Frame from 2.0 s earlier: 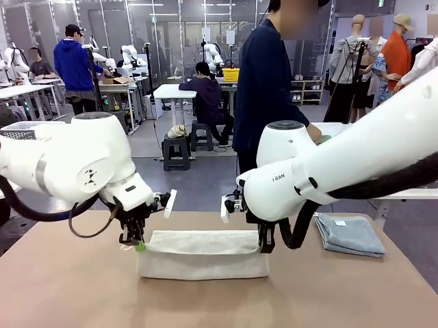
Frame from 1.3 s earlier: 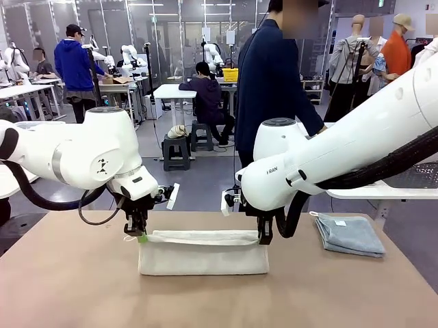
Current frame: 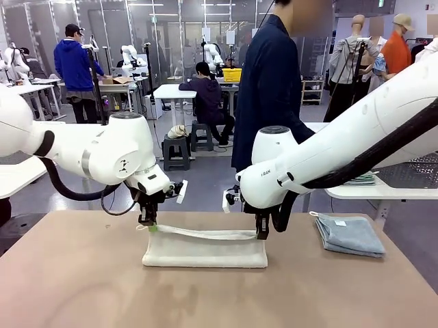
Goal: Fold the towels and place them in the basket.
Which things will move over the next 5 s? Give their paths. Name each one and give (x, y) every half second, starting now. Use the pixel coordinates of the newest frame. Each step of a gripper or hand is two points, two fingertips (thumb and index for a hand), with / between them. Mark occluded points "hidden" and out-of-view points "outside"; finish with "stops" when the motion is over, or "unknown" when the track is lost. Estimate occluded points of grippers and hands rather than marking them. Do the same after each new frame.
dark plastic basket: (407, 164) (407, 164) (407, 164) (407, 164) (407, 164) (407, 164) (407, 164) (407, 164) (407, 164) (398, 160) (385, 153)
hand on the left: outside outside outside (365, 167)/(374, 171) (330, 173)/(334, 176) (295, 179)/(294, 182) (268, 183)/(262, 187) outside (359, 175)/(360, 183) (364, 178)/(362, 187) (364, 180)/(360, 189)
robot's left gripper: (154, 230)/(154, 228) (155, 241)/(156, 237) (154, 234)/(156, 225) (128, 196)/(130, 186) (113, 178)/(116, 167) (78, 180)/(85, 170) (69, 190)/(78, 181) (74, 187)/(82, 178) stops
robot's right gripper: (258, 238)/(258, 241) (254, 238)/(254, 244) (255, 230)/(255, 241) (273, 198)/(271, 209) (288, 205)/(275, 211) (289, 210)/(275, 215) (289, 209)/(276, 214) (288, 204)/(272, 208) (283, 214)/(265, 212) (281, 213)/(263, 211) (280, 223)/(263, 220)

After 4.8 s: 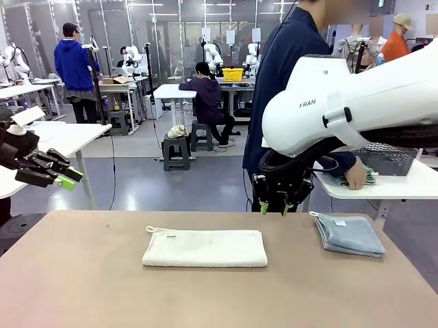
cream towel: (205, 248) (205, 248) (205, 248) (205, 248) (205, 248) (205, 248) (207, 248) (211, 248) (215, 246) (209, 244) (201, 241)
dark plastic basket: (385, 153) hidden hidden (335, 139) (335, 139) (335, 139) (335, 139) (335, 139) (335, 139) hidden hidden
hand on the left: (364, 180)/(360, 189) outside outside (363, 102)/(370, 108) (362, 99)/(366, 106) (346, 118)/(349, 125) (338, 127)/(341, 134) (336, 127)/(338, 133) (337, 118)/(339, 123) outside (298, 186)/(291, 192)
robot's right gripper: (281, 215)/(264, 213) (276, 233)/(260, 231) (268, 238)/(253, 235) (267, 245)/(252, 243) (267, 248)/(252, 246) (259, 247)/(258, 247) (260, 248)/(259, 248) (265, 245)/(265, 245) (264, 227)/(263, 227) (223, 210)/(223, 210) (185, 222)/(184, 222)

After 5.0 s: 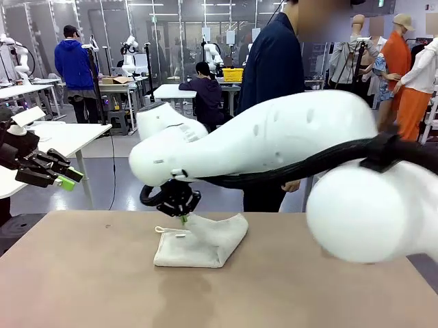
cream towel: (201, 241) (201, 241) (203, 242) (212, 248) (215, 249) stops
hand on the left: (298, 186)/(291, 192) (282, 192)/(277, 197) (289, 177)/(285, 183) outside outside (247, 180)/(242, 187) (223, 183)/(219, 188) (208, 184)/(205, 189) (210, 183)/(208, 187) (228, 177)/(226, 182) (231, 171)/(228, 177)
robot's right gripper: (185, 222)/(184, 222) (185, 221)/(185, 222) (221, 204)/(220, 204) (266, 251)/(265, 251) (268, 257)/(267, 257) (264, 238)/(263, 238) (270, 242)/(264, 241) (273, 252)/(264, 250) (274, 250)/(265, 251) (269, 249)/(266, 249) (267, 250)/(266, 250)

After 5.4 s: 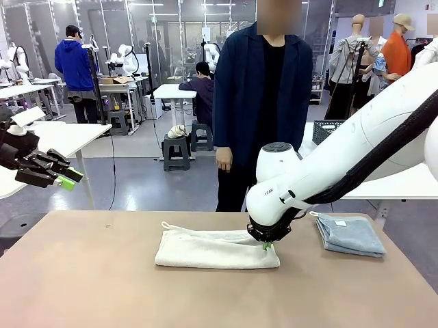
cream towel: (216, 249) (217, 249) (218, 249) (219, 249) (219, 249) (218, 248) (211, 246) (196, 245) (191, 245) stops
hand on the left: (231, 167)/(228, 172) (231, 169)/(228, 175) (220, 171)/(218, 177) (213, 172)/(210, 178) (213, 171)/(211, 177) (220, 171)/(218, 177) (225, 172)/(222, 177) outside outside outside outside
hand on the right: outside outside outside (270, 170)/(273, 176) (270, 171)/(273, 177) (273, 169)/(276, 175) outside (279, 172)/(279, 176) outside outside outside
robot's right gripper: (267, 250)/(266, 250) (272, 249)/(265, 249) (279, 250)/(269, 249) (277, 250)/(270, 250) (272, 250)/(271, 250) (271, 249)/(270, 249) (245, 219)/(244, 219) (194, 223)/(193, 223) (179, 235)/(178, 235) (177, 236)/(173, 237) (182, 236)/(163, 237)

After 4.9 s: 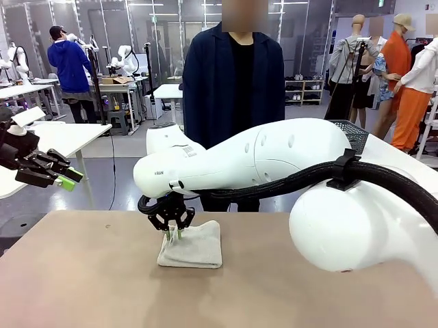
hand on the left: outside outside outside (221, 169)/(218, 174) (221, 169)/(218, 174) (219, 170)/(216, 175) (216, 171)/(212, 177) (213, 170)/(210, 176) stops
robot's right gripper: (180, 237)/(165, 238) (181, 229)/(161, 230) (213, 209)/(192, 207) (236, 220)/(215, 216) (235, 218)/(214, 214) (235, 218)/(214, 215) (235, 221)/(214, 217) (227, 235)/(206, 232) (223, 241)/(204, 238) (223, 246)/(204, 242) (220, 248)/(207, 245)

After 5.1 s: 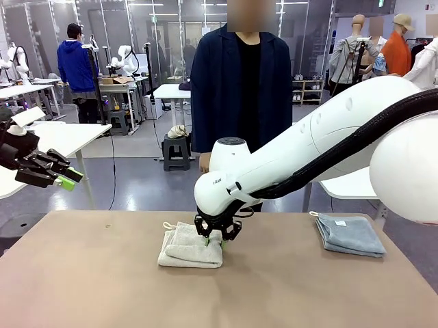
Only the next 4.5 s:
cream towel: (191, 245) (191, 245) (191, 245) (197, 243) (250, 221) (306, 208) (330, 209) (341, 212) (344, 217) (346, 223)
hand on the left: (211, 170)/(209, 176) (211, 170)/(209, 176) (211, 171)/(209, 177) (212, 172)/(210, 178) (213, 177)/(211, 183) (207, 181)/(205, 186) (197, 184)/(195, 189) (195, 187)/(192, 192) (202, 190)/(200, 195) (210, 188)/(208, 193)
robot's right gripper: (218, 248)/(208, 246) (212, 246)/(212, 246) (214, 246)/(210, 246) (216, 241)/(213, 241) (262, 201)/(258, 201) (321, 189)/(318, 189) (338, 189)/(335, 190) (361, 203)/(358, 204) (362, 209)/(356, 210) (374, 210)/(353, 211)

